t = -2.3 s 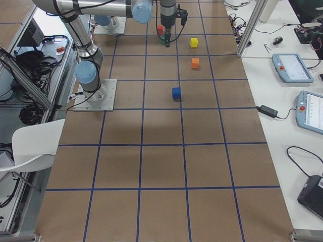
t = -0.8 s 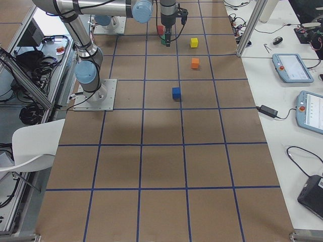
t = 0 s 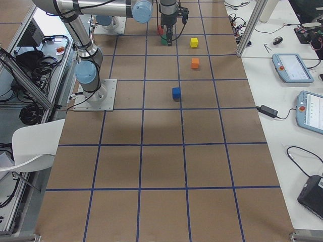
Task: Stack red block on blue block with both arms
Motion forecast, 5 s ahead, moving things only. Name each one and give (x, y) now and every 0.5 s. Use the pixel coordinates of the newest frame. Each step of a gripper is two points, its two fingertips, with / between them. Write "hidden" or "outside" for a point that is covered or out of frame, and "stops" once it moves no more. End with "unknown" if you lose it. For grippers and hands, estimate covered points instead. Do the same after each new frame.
red block: (160, 30) (160, 30) (161, 30) (166, 25) (171, 32) (176, 41) (179, 49) (178, 53) stops
robot's left gripper: (162, 20)/(161, 27) (159, 24)/(158, 29) (160, 26)/(159, 30) (166, 21)/(165, 24) (174, 24)/(174, 28) (176, 38)/(176, 43) (177, 46)/(177, 51) (175, 49)/(175, 54) (183, 31)/(184, 38) (181, 0)/(180, 8) outside

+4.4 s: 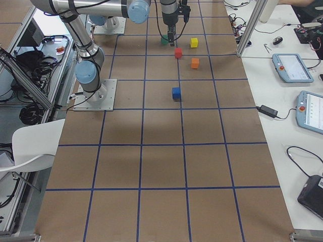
red block: (178, 53) (178, 53) (178, 53) (178, 53) (178, 53) (178, 53) (178, 53) (178, 53) (179, 52) (180, 54) (178, 66)
robot's left gripper: (182, 6)/(182, 14) outside outside stops
robot's right gripper: (174, 35)/(173, 46) (174, 40)/(173, 51) (173, 39)/(174, 49) (175, 39)/(176, 49) (178, 44)/(178, 54) (180, 45)/(180, 54) (179, 47)/(179, 56) (178, 51)/(179, 57) (180, 49)/(180, 54) (181, 50)/(181, 56) (178, 63)/(178, 69)

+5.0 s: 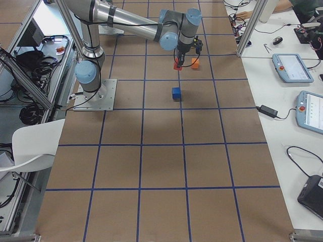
red block: (178, 65) (176, 77) (175, 86) stops
robot's right gripper: (179, 62)/(178, 68) (173, 77)/(174, 84) (175, 83)/(176, 89) (176, 83)/(177, 89) (176, 83)/(177, 90) (176, 83)/(177, 90) (176, 84)/(177, 91) (176, 82)/(178, 92) (177, 77)/(178, 88) (173, 61)/(172, 72) (171, 45)/(168, 56)

